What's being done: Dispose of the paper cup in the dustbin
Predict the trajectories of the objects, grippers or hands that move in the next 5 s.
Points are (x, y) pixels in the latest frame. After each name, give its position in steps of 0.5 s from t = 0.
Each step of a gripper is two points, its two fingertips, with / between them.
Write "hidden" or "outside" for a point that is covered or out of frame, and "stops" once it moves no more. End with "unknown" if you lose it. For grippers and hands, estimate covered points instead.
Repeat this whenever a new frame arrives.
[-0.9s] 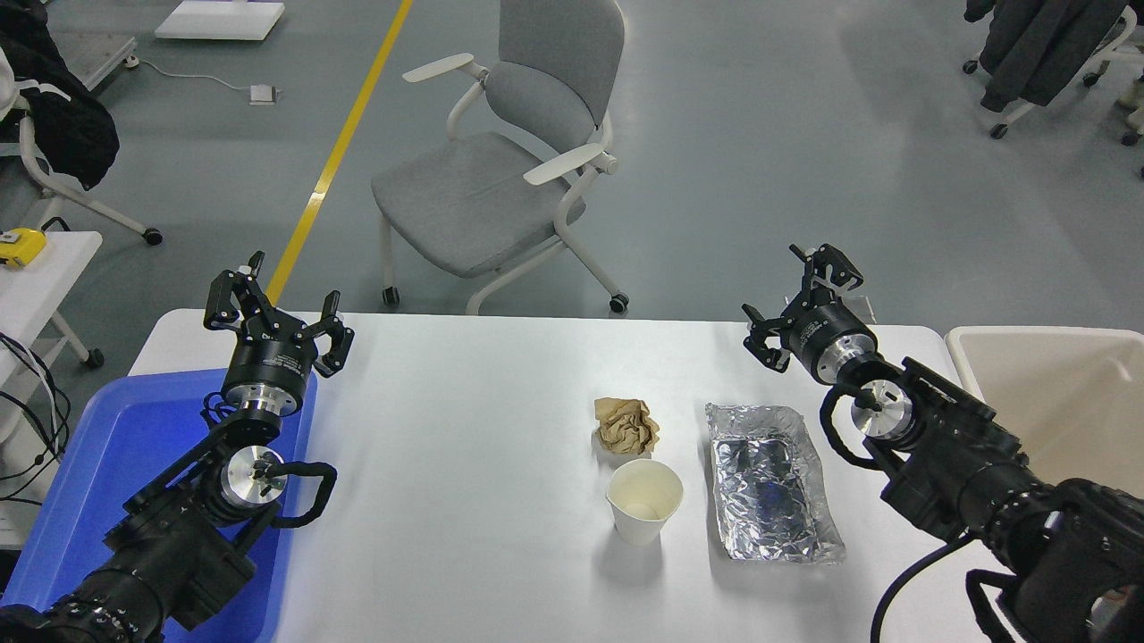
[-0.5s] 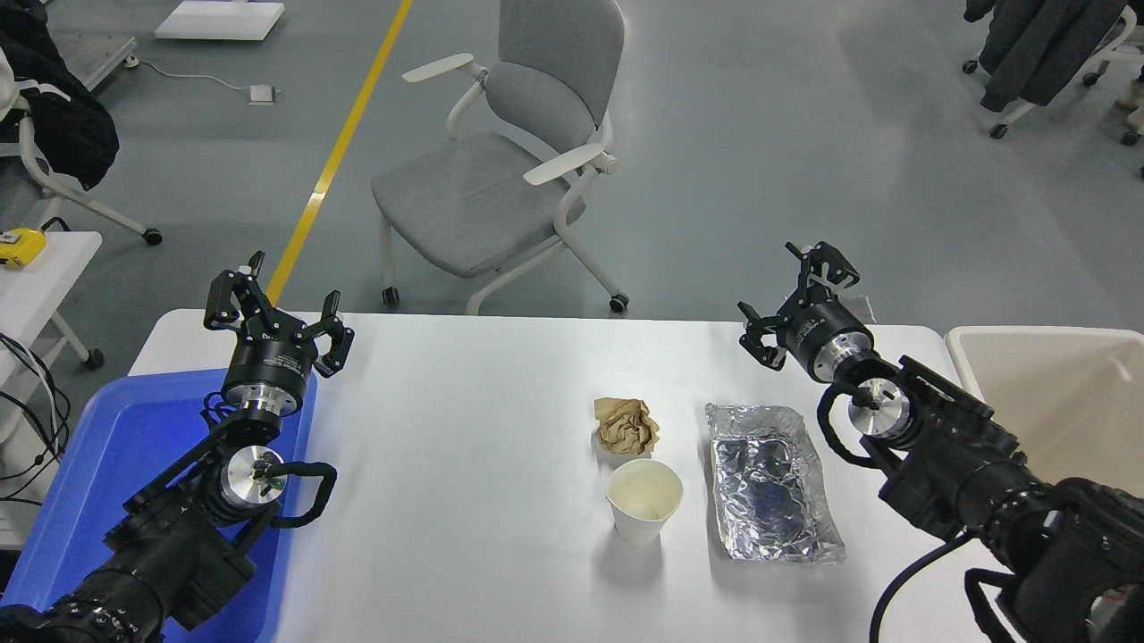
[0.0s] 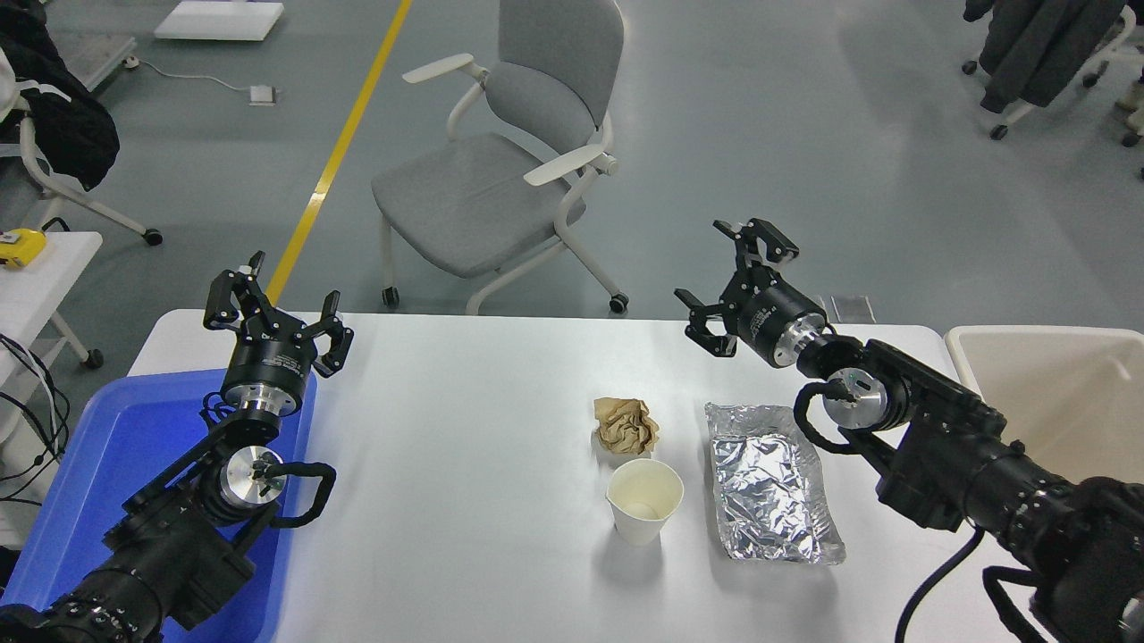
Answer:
white paper cup: (643, 500) (643, 500) (643, 500) (643, 500) (643, 500) (642, 502) (636, 512) (623, 514) (631, 486) (706, 370) (844, 221)
robot's right gripper: (714, 222)/(681, 287) (679, 288)/(686, 351) (682, 361)/(717, 393) (648, 407)/(685, 419) (639, 443)/(678, 437) (623, 466)/(654, 456) (636, 484)/(646, 480) (648, 492)/(648, 492) (661, 472)/(661, 472) (716, 352)/(716, 352) (888, 204)/(888, 204)

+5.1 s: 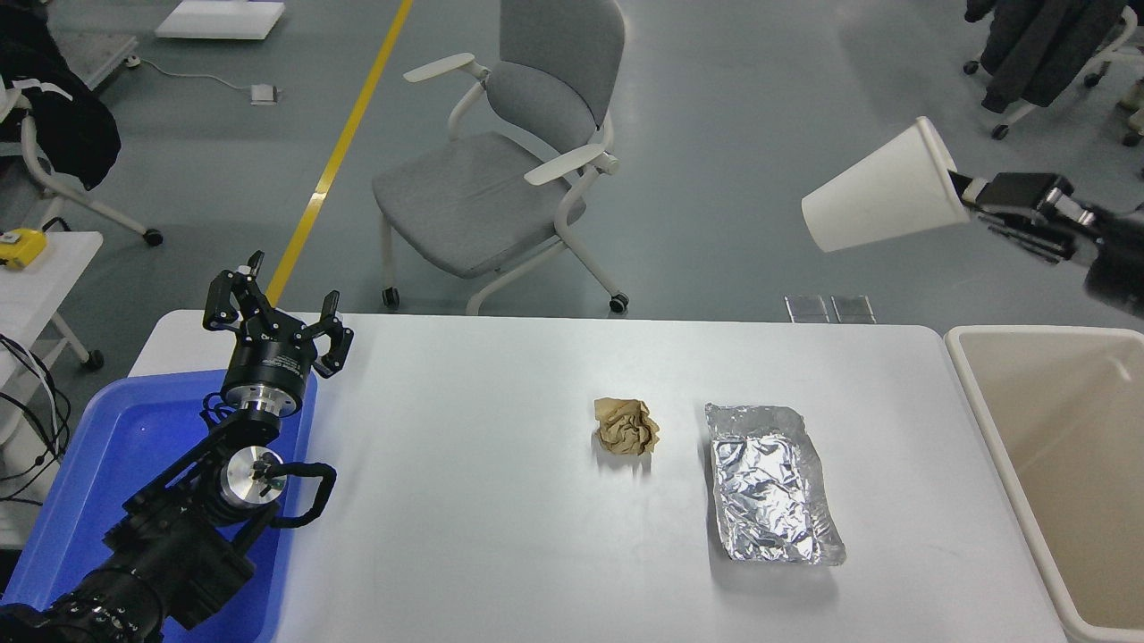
white paper cup: (887, 189) (1134, 166) hidden (1133, 427) (1111, 409) hidden hidden hidden hidden hidden hidden
robot's right gripper: (941, 177)/(941, 177) outside outside outside outside outside/(1103, 457) outside outside (1070, 194)/(1021, 269) (965, 169)/(931, 247) (880, 167)/(854, 242)

